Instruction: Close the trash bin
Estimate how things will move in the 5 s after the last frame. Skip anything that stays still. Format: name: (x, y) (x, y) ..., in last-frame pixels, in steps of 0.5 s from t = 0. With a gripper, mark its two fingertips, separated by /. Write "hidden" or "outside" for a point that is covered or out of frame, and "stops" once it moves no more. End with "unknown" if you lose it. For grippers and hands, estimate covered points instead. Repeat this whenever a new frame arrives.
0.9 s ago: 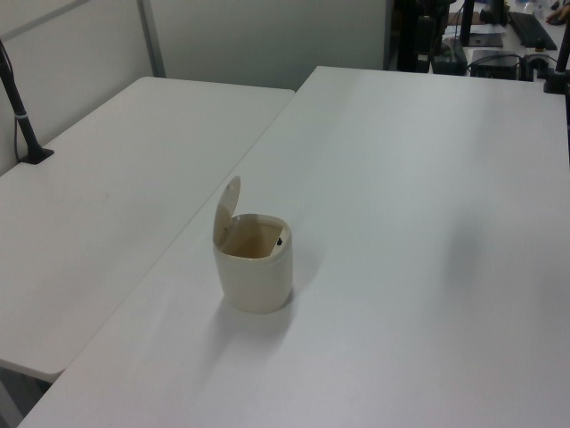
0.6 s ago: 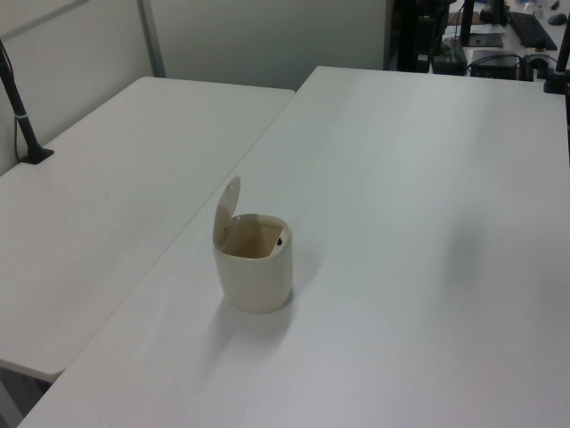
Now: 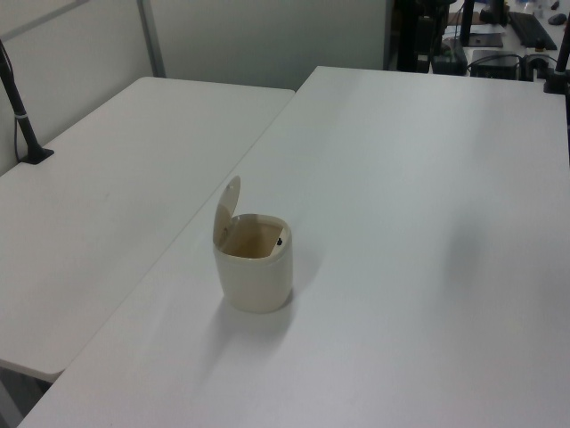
gripper: (434, 57)/(423, 73) (430, 61)/(424, 78) (397, 81)/(393, 92) (331, 105)/(330, 105) (263, 120)/(263, 120) (233, 154)/(232, 154) (225, 172)/(225, 171) (224, 177)/(224, 176) (225, 179)/(224, 179) (231, 195)/(231, 195) (244, 206)/(244, 206)

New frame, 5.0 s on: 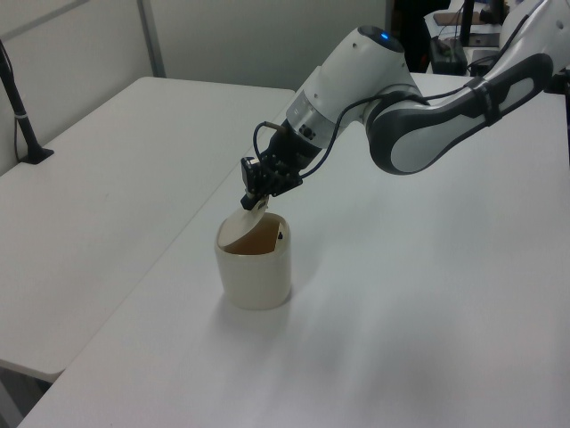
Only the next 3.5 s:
gripper: (245, 207)/(245, 207) (264, 216)/(264, 216) (269, 225)/(268, 225) (272, 235)/(272, 235) (272, 231)/(272, 231) (335, 160)/(322, 163) (416, 96)/(384, 111) (441, 65)/(425, 79)

